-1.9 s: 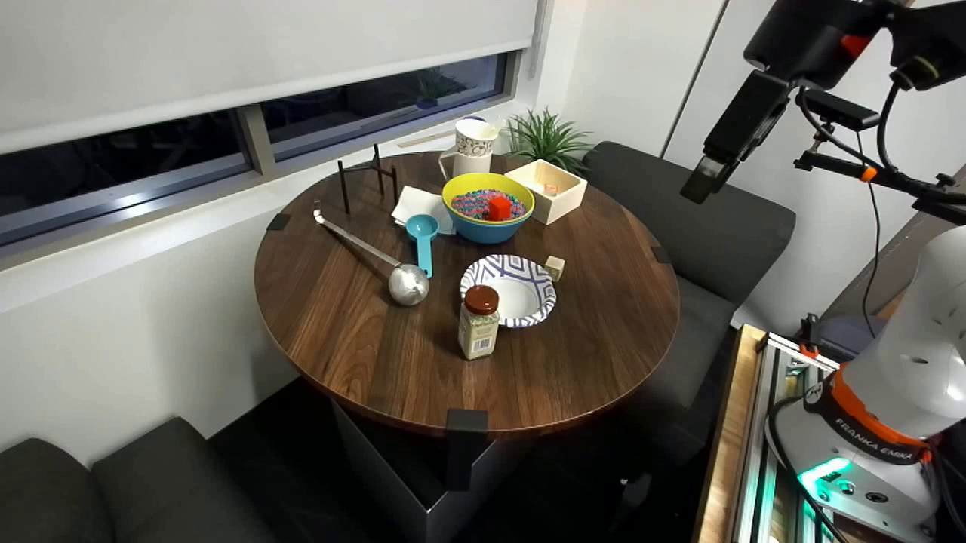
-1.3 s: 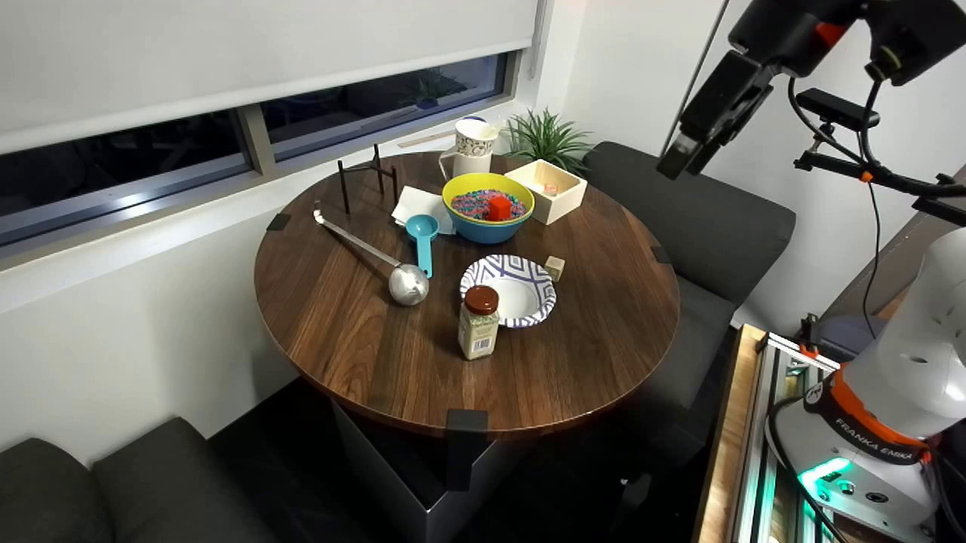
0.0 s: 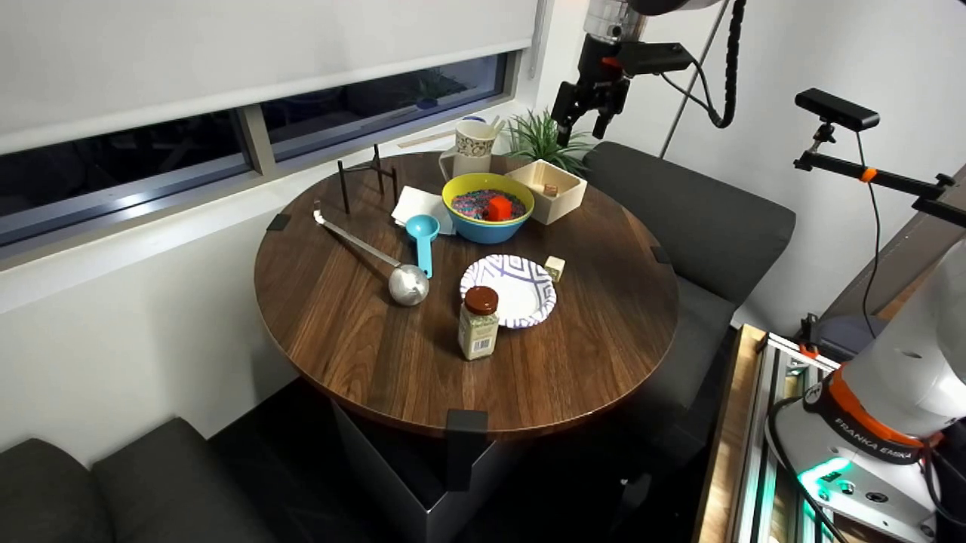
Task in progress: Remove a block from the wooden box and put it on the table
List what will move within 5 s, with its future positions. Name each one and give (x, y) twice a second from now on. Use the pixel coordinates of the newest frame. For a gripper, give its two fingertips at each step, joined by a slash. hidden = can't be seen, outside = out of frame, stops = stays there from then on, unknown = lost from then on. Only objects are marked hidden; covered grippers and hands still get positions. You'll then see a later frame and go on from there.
gripper: (596, 137)/(563, 146) (585, 144)/(553, 152) (584, 143)/(553, 151) (580, 150)/(550, 159) (573, 165)/(545, 174) (568, 173)/(541, 182) (565, 171)/(538, 180) (561, 172)/(535, 180) (556, 182)/(543, 186) (562, 183)/(544, 190) (564, 182)/(542, 191)

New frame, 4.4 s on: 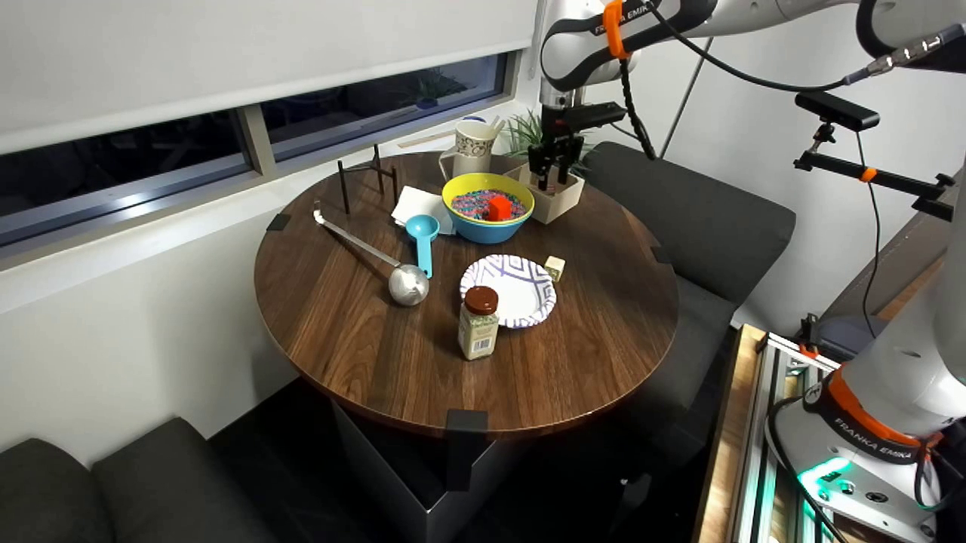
wooden block: (549, 192) (549, 192) (549, 192) (549, 192) (549, 192) (548, 191) (551, 183) (571, 168) (598, 185) (598, 215) (574, 232)
gripper: (562, 183)/(544, 190) (564, 183)/(543, 191) (565, 182)/(541, 191) (560, 182)/(540, 189) (549, 188)/(538, 192) (547, 188)/(538, 192) (550, 179)/(540, 183) (566, 158)/(556, 162) (602, 177)/(593, 181) (593, 211)/(587, 217) (568, 223)/(563, 231)

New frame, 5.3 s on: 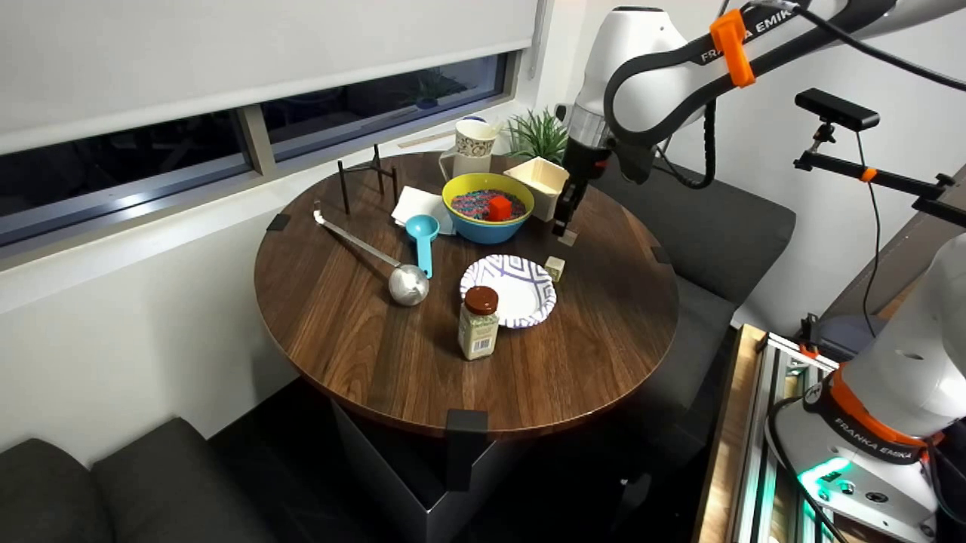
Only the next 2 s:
gripper: (562, 226)/(558, 234) (559, 233)/(555, 241) (557, 230)/(551, 244) (574, 199)/(564, 220) (571, 135)/(562, 145)

